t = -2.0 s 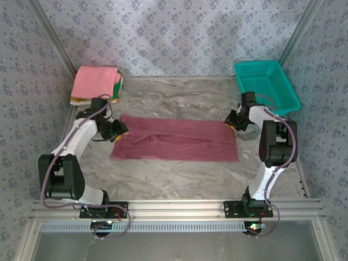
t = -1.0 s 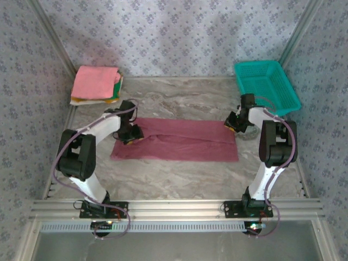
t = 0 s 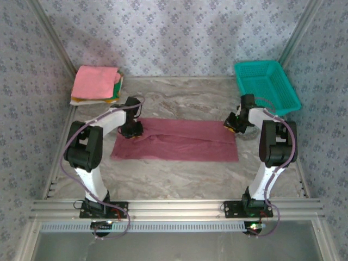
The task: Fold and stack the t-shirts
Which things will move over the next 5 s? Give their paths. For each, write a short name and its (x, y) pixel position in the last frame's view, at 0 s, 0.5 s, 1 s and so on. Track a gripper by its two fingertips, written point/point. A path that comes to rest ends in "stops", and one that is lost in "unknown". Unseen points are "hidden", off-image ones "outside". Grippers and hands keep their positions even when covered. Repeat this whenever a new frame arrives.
robot's left gripper: (134, 137)/(138, 136) (133, 137)/(141, 137) (131, 137)/(140, 138) (136, 139)/(138, 139) (137, 134)/(137, 134) (138, 128)/(138, 128) (133, 131)/(143, 132) (116, 140)/(125, 136) (126, 138)/(128, 137) (127, 124)/(127, 124) (119, 135)/(127, 132)

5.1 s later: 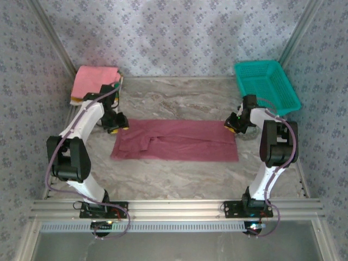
maroon t-shirt: (175, 140) (175, 140) (174, 140) (175, 138) (180, 134) (182, 136) (184, 138) (185, 139) (181, 138) (173, 140) (178, 138)
robot's left gripper: (118, 131)/(126, 129) (117, 125)/(128, 121) (125, 127)/(128, 126) (127, 122)/(127, 122) (148, 101)/(148, 101) (150, 85)/(154, 83) (133, 85)/(136, 84) (141, 118)/(141, 118) (153, 103)/(153, 103) (154, 97)/(154, 97) (150, 94)/(155, 93)
robot's right gripper: (226, 126)/(229, 129) (230, 125)/(236, 129) (232, 131)/(237, 134) (222, 128)/(227, 130) (224, 139)/(229, 141) (215, 162)/(220, 165) (212, 129)/(213, 129) (199, 133)/(199, 133) (194, 139)/(195, 139) (198, 141)/(198, 141) (191, 100)/(192, 100)

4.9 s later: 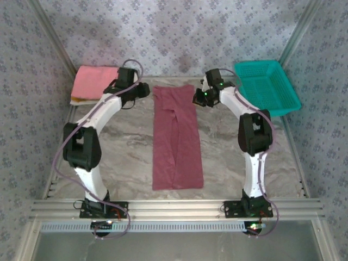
maroon t-shirt: (177, 139) (179, 135) (181, 132) stops
robot's left gripper: (142, 92)/(147, 90) (158, 104)/(165, 102) (159, 100)/(165, 99) (152, 86)/(160, 84) (136, 117)/(145, 114) (144, 171)/(155, 167) (148, 175)/(155, 173) (157, 172)/(164, 170) (154, 179)/(161, 177) (156, 178)/(162, 176) (158, 176)/(163, 175)
robot's right gripper: (194, 103)/(194, 103) (187, 99)/(189, 100) (194, 97)/(196, 98) (193, 89)/(195, 91) (204, 120)/(209, 123) (203, 173)/(208, 175) stops

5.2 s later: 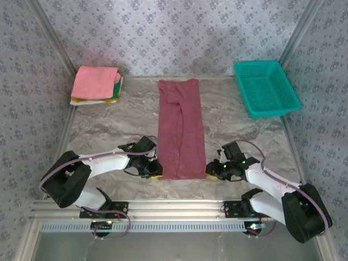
maroon t-shirt: (181, 130) (181, 130) (181, 130) (180, 131) (179, 133) (178, 131) (178, 126) (178, 121) (178, 117) (179, 115) (179, 113)
robot's left gripper: (159, 176)/(162, 175) (159, 175)/(160, 175) (159, 175)/(159, 175) (157, 174)/(157, 174) (153, 177)/(153, 177) (151, 176)/(151, 176) (153, 150)/(153, 150) (153, 133)/(153, 133) (157, 121)/(157, 121) (156, 115)/(156, 115) (148, 106)/(157, 105)
robot's right gripper: (206, 172)/(210, 174) (201, 172)/(206, 174) (204, 175)/(206, 176) (200, 170)/(201, 170) (200, 178)/(201, 179) (203, 177)/(203, 177) (199, 158)/(200, 158) (202, 140)/(202, 141) (201, 125)/(201, 125) (200, 113)/(201, 113) (200, 98)/(205, 101)

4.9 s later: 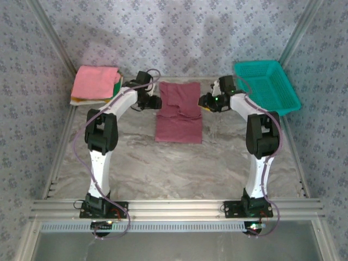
robot's left gripper: (150, 108)/(159, 107) (161, 114)/(161, 114) (168, 119)/(169, 119) (166, 105)/(166, 105) (161, 102)/(161, 102) (166, 107)/(166, 107) (157, 108)/(158, 108) (149, 135)/(156, 133) (153, 143)/(161, 140) (153, 141)/(161, 137) (153, 135)/(161, 132)
robot's right gripper: (199, 104)/(203, 107) (191, 119)/(192, 119) (187, 121)/(187, 121) (191, 108)/(191, 108) (189, 112)/(190, 112) (185, 120)/(186, 120) (186, 122)/(186, 122) (198, 140)/(204, 144) (196, 141)/(201, 145) stops

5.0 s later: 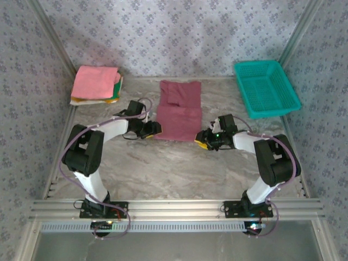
maroon t-shirt: (179, 111) (179, 111) (181, 111) (181, 111) (181, 111) (181, 111) (179, 111) (177, 113) (174, 124) (174, 127) (173, 118)
robot's left gripper: (153, 135)/(161, 132) (153, 138)/(161, 135) (160, 136)/(163, 135) (161, 136)/(161, 136) (162, 134)/(162, 134) (161, 134)/(162, 134) (161, 135)/(161, 135) (158, 138)/(158, 138) (155, 154)/(155, 154) (153, 146)/(153, 146) (155, 117)/(155, 117)
robot's right gripper: (195, 140)/(199, 144) (195, 140)/(199, 144) (196, 140)/(199, 143) (200, 138)/(205, 143) (196, 139)/(201, 143) (198, 137)/(202, 141) (199, 136)/(200, 137) (196, 136)/(197, 136) (195, 149)/(195, 149) (197, 144)/(197, 144) (194, 114)/(194, 114)

